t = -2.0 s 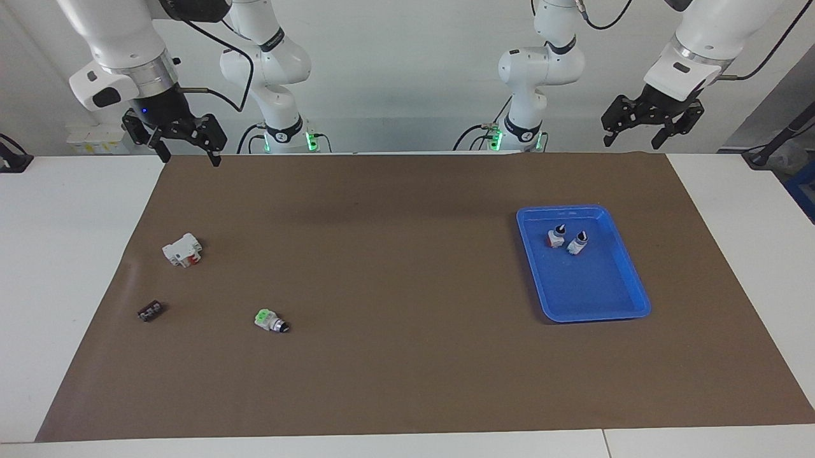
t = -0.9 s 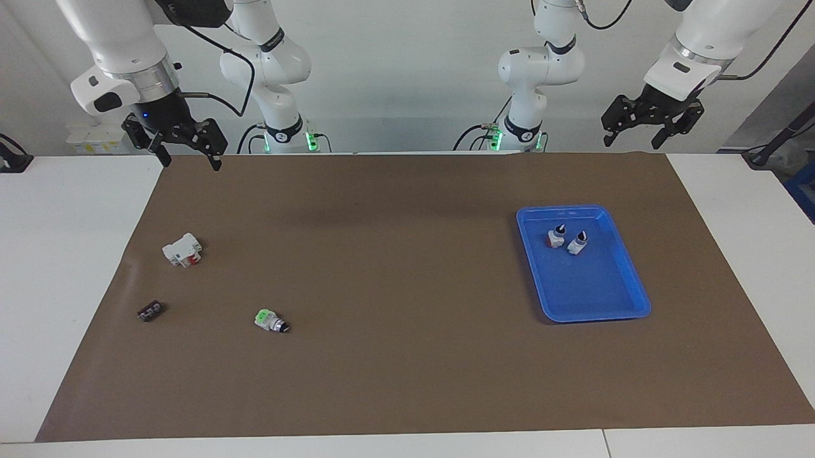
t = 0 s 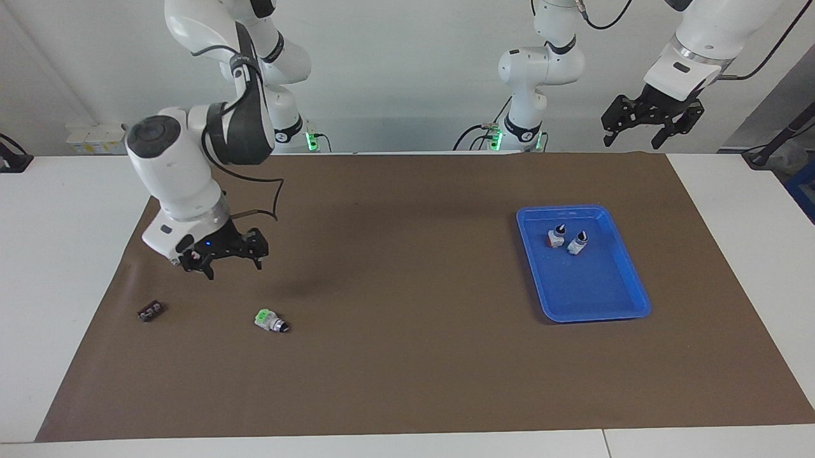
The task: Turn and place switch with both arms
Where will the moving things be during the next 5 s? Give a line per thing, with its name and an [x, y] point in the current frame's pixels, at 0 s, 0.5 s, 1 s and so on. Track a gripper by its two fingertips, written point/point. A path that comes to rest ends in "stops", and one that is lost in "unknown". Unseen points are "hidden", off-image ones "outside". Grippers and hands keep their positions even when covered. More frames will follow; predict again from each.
white switch with green end and black knob: [271, 322] [271, 322] [271, 322] [279, 318] [330, 285] [406, 231] [462, 173] [486, 143] [492, 138] stops
robot's left gripper: [610, 142]/[655, 144] [610, 142]/[655, 144] [610, 142]/[655, 144] [610, 142]/[655, 144] [610, 142]/[655, 144] [610, 142]/[655, 144] [610, 142]/[655, 144] [602, 139]/[646, 142] [571, 137]/[589, 149] [532, 138]/[540, 148] [512, 128]/[518, 140]
robot's right gripper: [215, 277]/[259, 268] [248, 327]/[282, 304] [253, 329]/[280, 302] [264, 322]/[275, 309] [322, 297]/[327, 282] [400, 245]/[399, 229] [456, 187]/[453, 174] [483, 161]/[479, 148] stops

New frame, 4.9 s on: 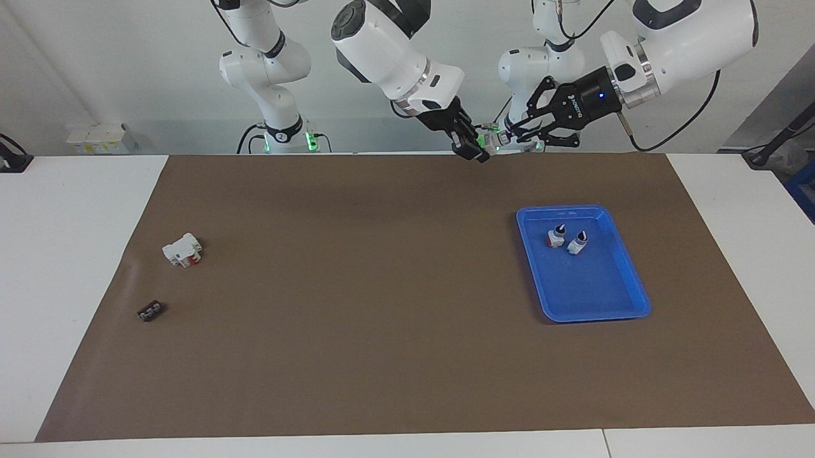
robot's left gripper: [513, 129]/[519, 140] [510, 128]/[515, 140] [508, 128]/[512, 138] [506, 128]/[510, 137] [506, 131]/[510, 140] [507, 134]/[509, 138] [507, 131]/[509, 133] stops

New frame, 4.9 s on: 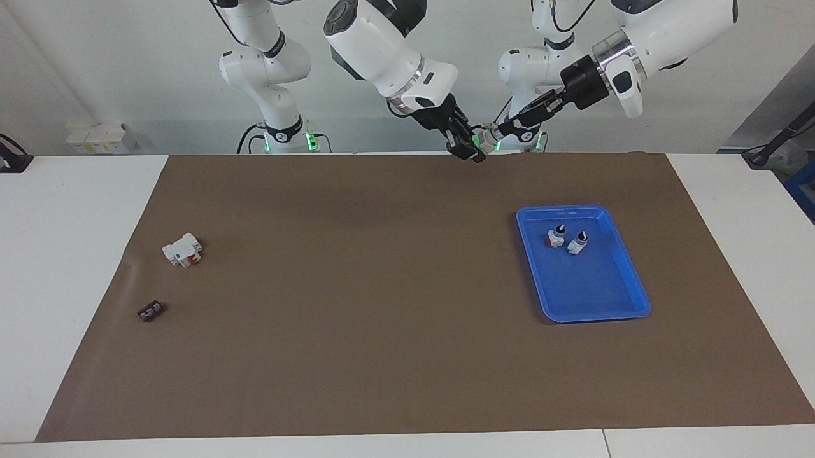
white switch with green end and black knob: [486, 136] [487, 136] [488, 136] [490, 139] [498, 149] [511, 163] [531, 186] [542, 207] [545, 225] [548, 243] [549, 248]
robot's left gripper: [503, 131]/[504, 130] [504, 131]/[505, 129] [506, 132]/[506, 130] [507, 135]/[507, 133] [511, 138]/[511, 136] [531, 151]/[531, 149] [543, 177]/[543, 175] [560, 207]/[562, 206] [557, 236]/[560, 235] [555, 241]/[567, 241] [561, 233]/[596, 239]
robot's right gripper: [481, 160]/[478, 146] [482, 159]/[479, 146] [483, 160]/[480, 147] [484, 162]/[481, 149] [485, 162]/[483, 145] [473, 169]/[473, 137] [401, 211]/[417, 175] [300, 248]/[344, 223] [169, 233]/[222, 226] [149, 181]/[195, 185] [158, 175]/[202, 181]

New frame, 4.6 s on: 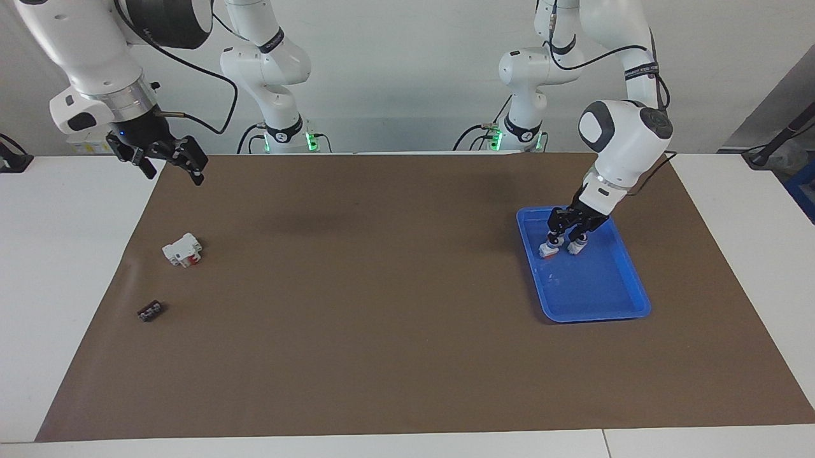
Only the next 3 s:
robot's left gripper: [553, 240]/[572, 240] [568, 224]/[606, 231] [602, 163]/[652, 172] [604, 160]/[653, 170] [607, 151]/[655, 159] [613, 139]/[660, 146] [605, 133]/[652, 140]

